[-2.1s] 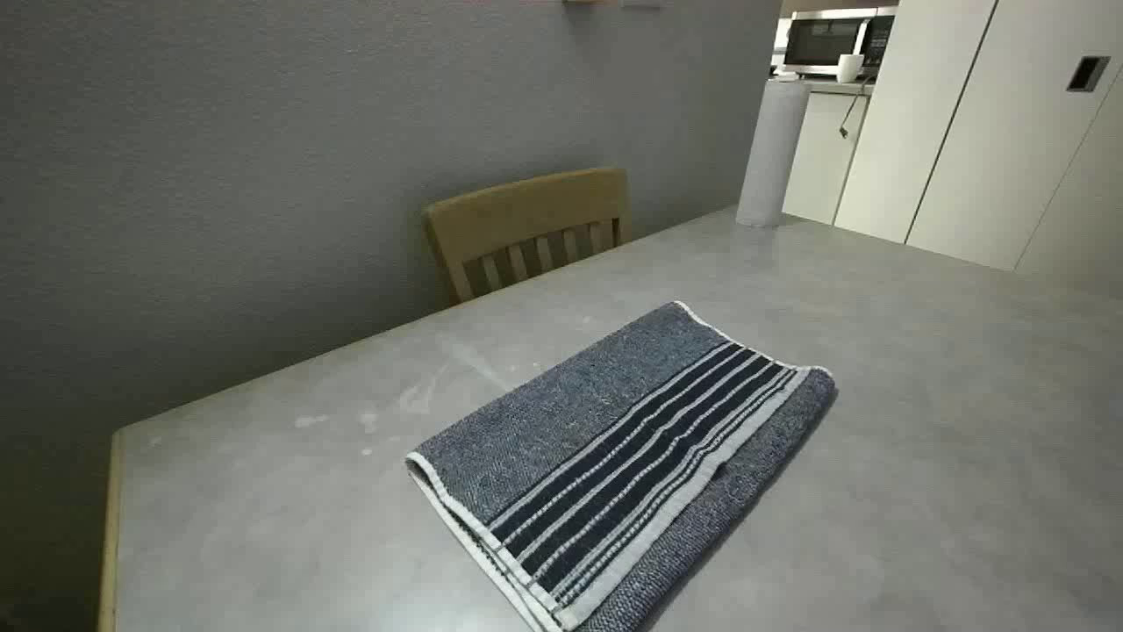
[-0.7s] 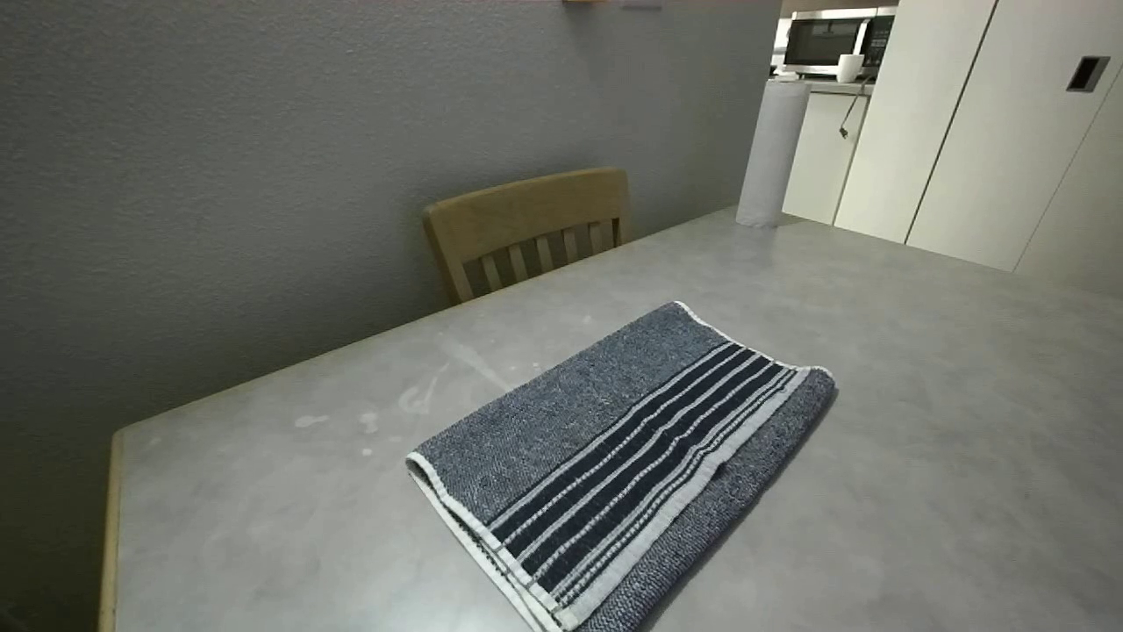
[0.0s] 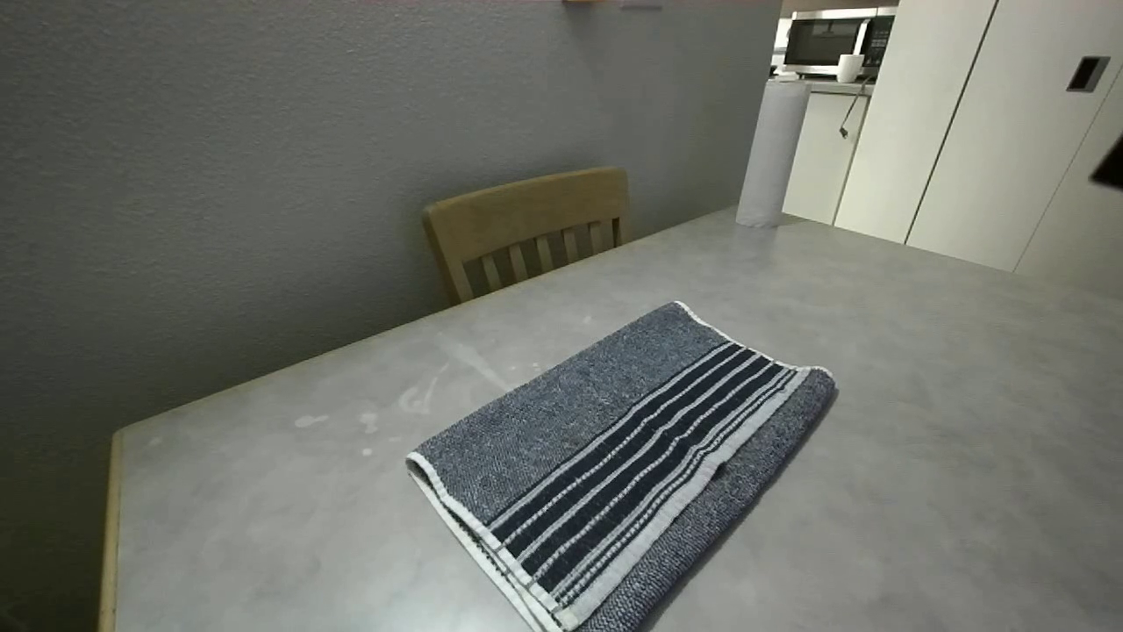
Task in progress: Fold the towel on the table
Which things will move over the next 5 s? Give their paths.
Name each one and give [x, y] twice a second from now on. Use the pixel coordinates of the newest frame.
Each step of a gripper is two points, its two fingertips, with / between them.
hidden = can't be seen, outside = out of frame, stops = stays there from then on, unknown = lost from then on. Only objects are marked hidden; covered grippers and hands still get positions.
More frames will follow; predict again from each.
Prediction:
gripper: outside [1043, 215]/outside [1027, 236]/[1116, 229] [901, 281]/[882, 287] [761, 337]/[690, 345] [758, 349]/[680, 362] [693, 369]/[604, 393] [644, 385]/[553, 415] [642, 383]/[550, 413] [628, 401]/[535, 437] [588, 455]/[496, 507]

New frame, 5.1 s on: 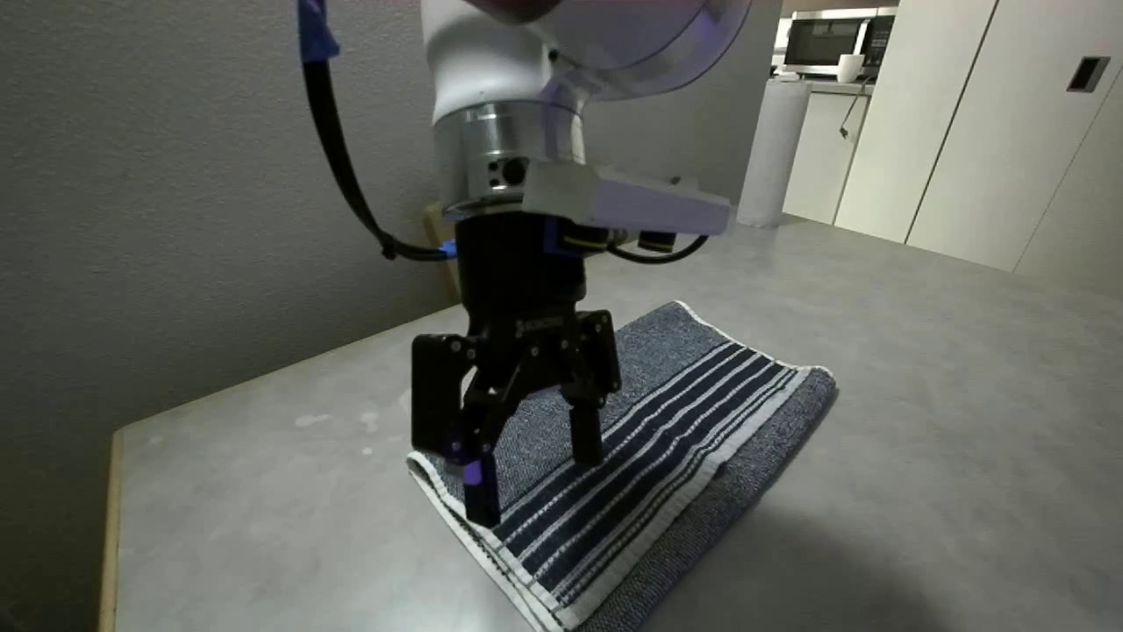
gripper: [584, 461]/[492, 516] [564, 493]/[471, 552] [559, 494]/[465, 553] [564, 526]/[470, 592] [567, 559]/outside [574, 525]/[485, 612] [561, 493]/[486, 579] [561, 492]/[487, 578] [571, 477]/[497, 555] [514, 477]/[427, 531] [517, 472]/[430, 520]

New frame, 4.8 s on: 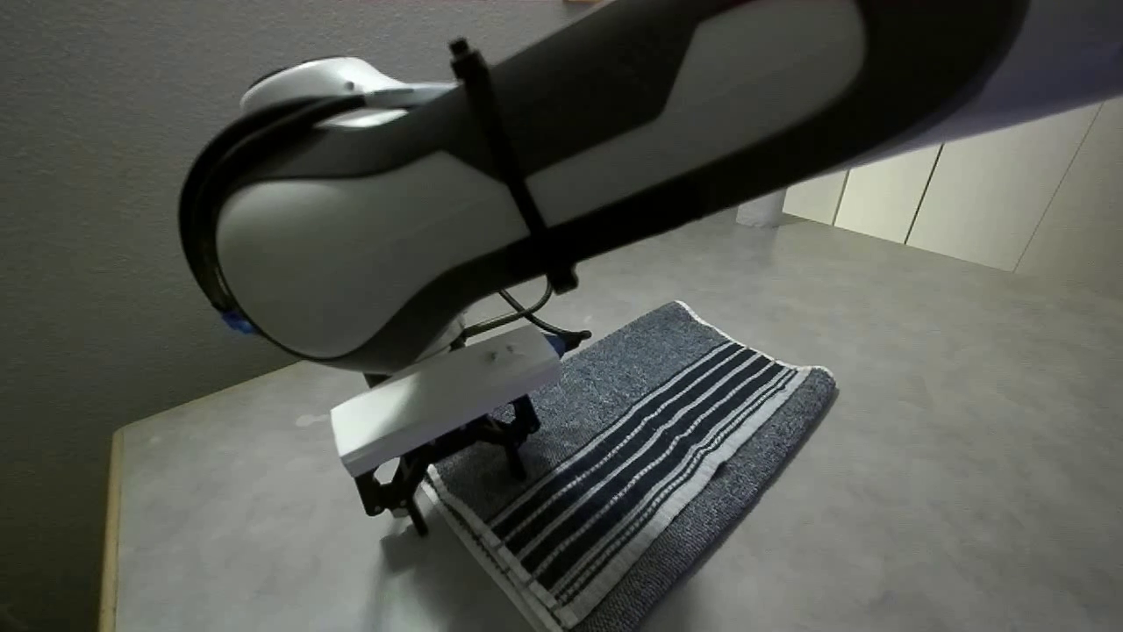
blue striped towel: [621, 456] [621, 456] [624, 456] [632, 454] [637, 449] [643, 443] [655, 427] [667, 412] [678, 400] [689, 400] [711, 395]
gripper: [515, 474]/[428, 524] [520, 470]/[434, 519] [523, 479]/[458, 517] [514, 495]/[497, 506] [512, 488]/[505, 493] [530, 437]/[524, 441] [560, 393]/[555, 398] [586, 366]/[582, 372] [613, 335]/[610, 340] [650, 331]/[649, 337] [724, 318]/[722, 324]

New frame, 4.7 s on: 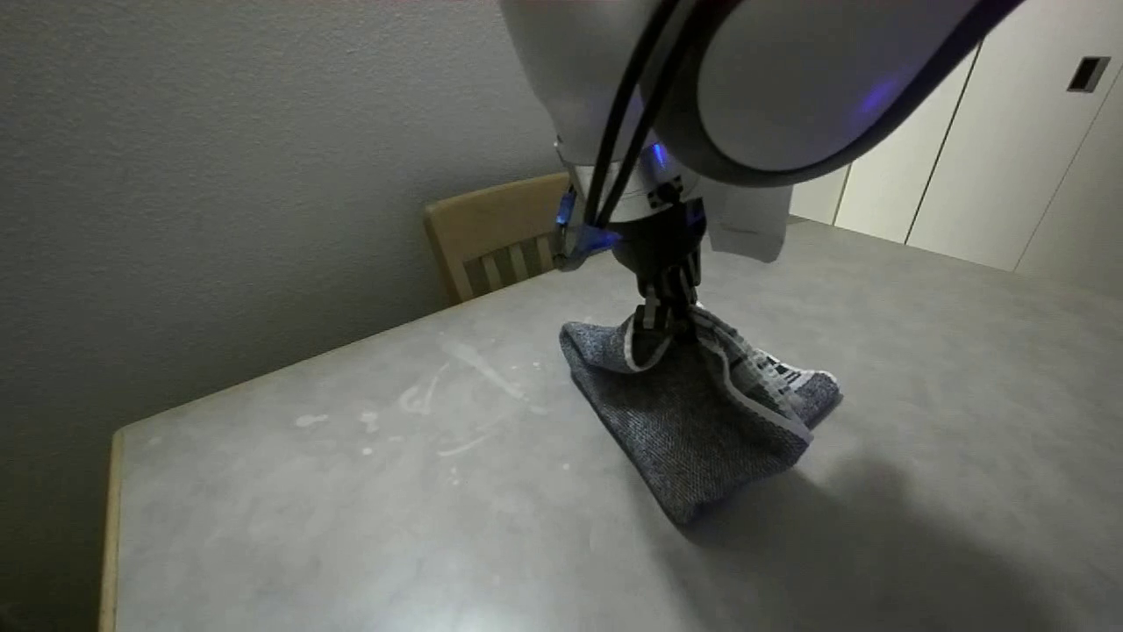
blue striped towel: [698, 404] [721, 387] [730, 382] [737, 378] [746, 377] [745, 380] [736, 382] stops
gripper: [684, 331]/[683, 337] [735, 313]/[734, 319] [717, 301]/[716, 307] [737, 283]/[736, 289] [766, 297]/[766, 303] [764, 292]/[765, 297] [732, 314]/[735, 325] [710, 340]/[723, 375] [687, 315]/[705, 363] [697, 358]/[699, 370] [706, 398]/[706, 399]

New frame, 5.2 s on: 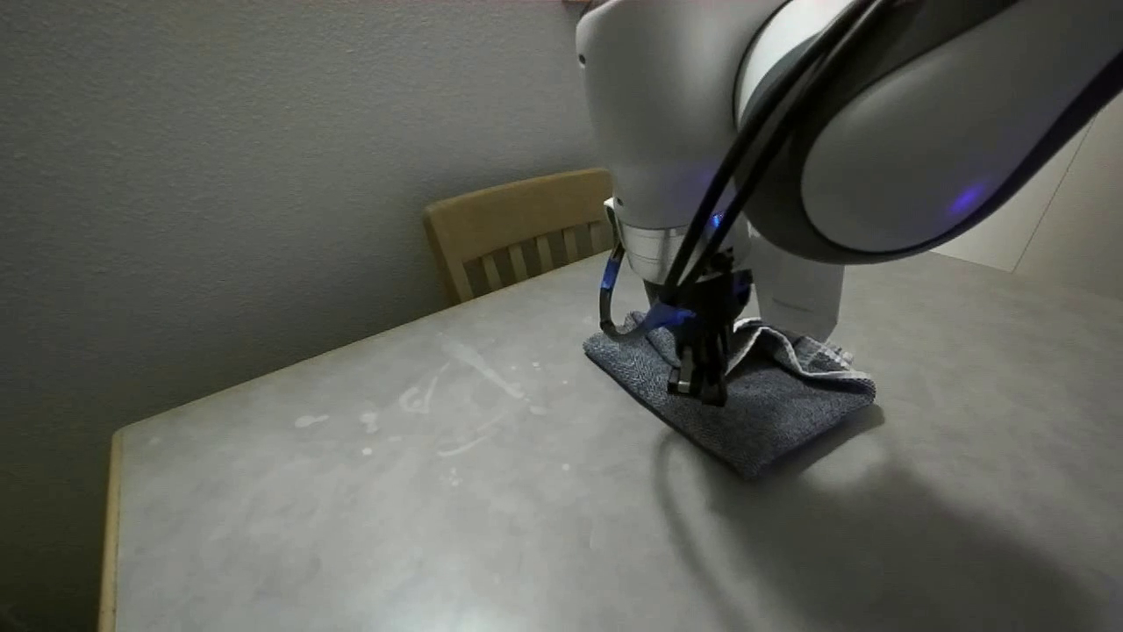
gripper: [713, 399]/[712, 399] [708, 393]/[708, 394] [695, 405]/[695, 406] [721, 403]/[721, 404] [742, 375]/[742, 376] [741, 378]/[741, 379] [750, 387]/[751, 388] [762, 382]/[762, 382] [759, 352]/[758, 352] [757, 343]/[757, 344] [783, 332]/[782, 333]

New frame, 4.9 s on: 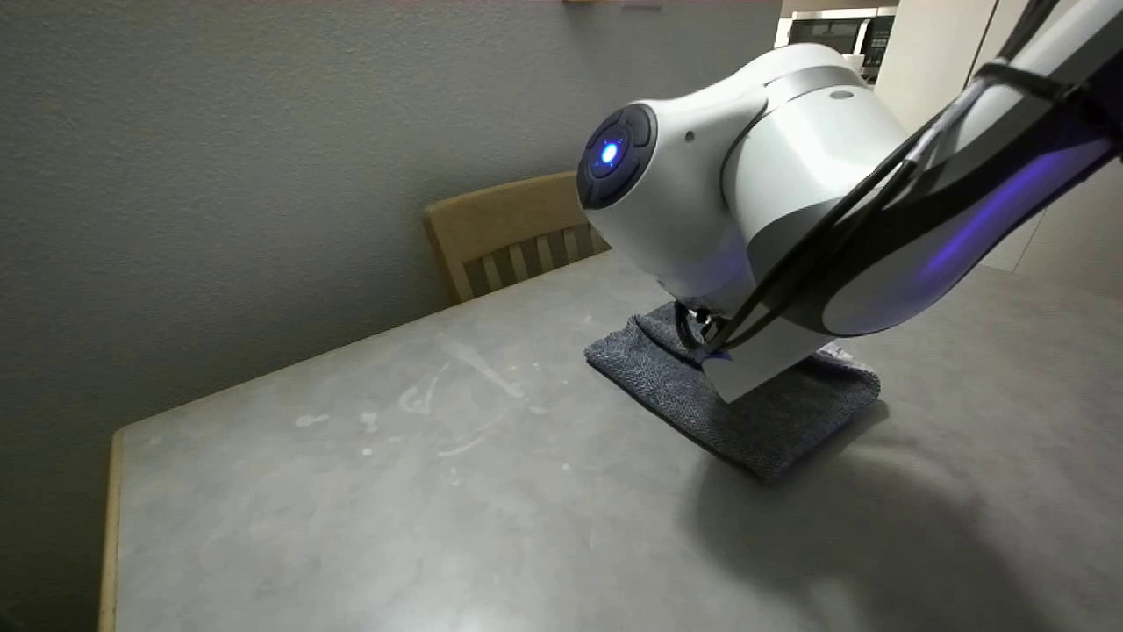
gripper: [777, 334]/[777, 334] [829, 320]/[828, 320] [831, 338]/[830, 338] [739, 376]/[715, 391] [724, 369]/[663, 406] [792, 342]/[711, 371] [812, 331]/[737, 363] [802, 321]/[733, 359] [803, 300]/[742, 344] [792, 321]/[761, 340] [797, 331]/[797, 332]

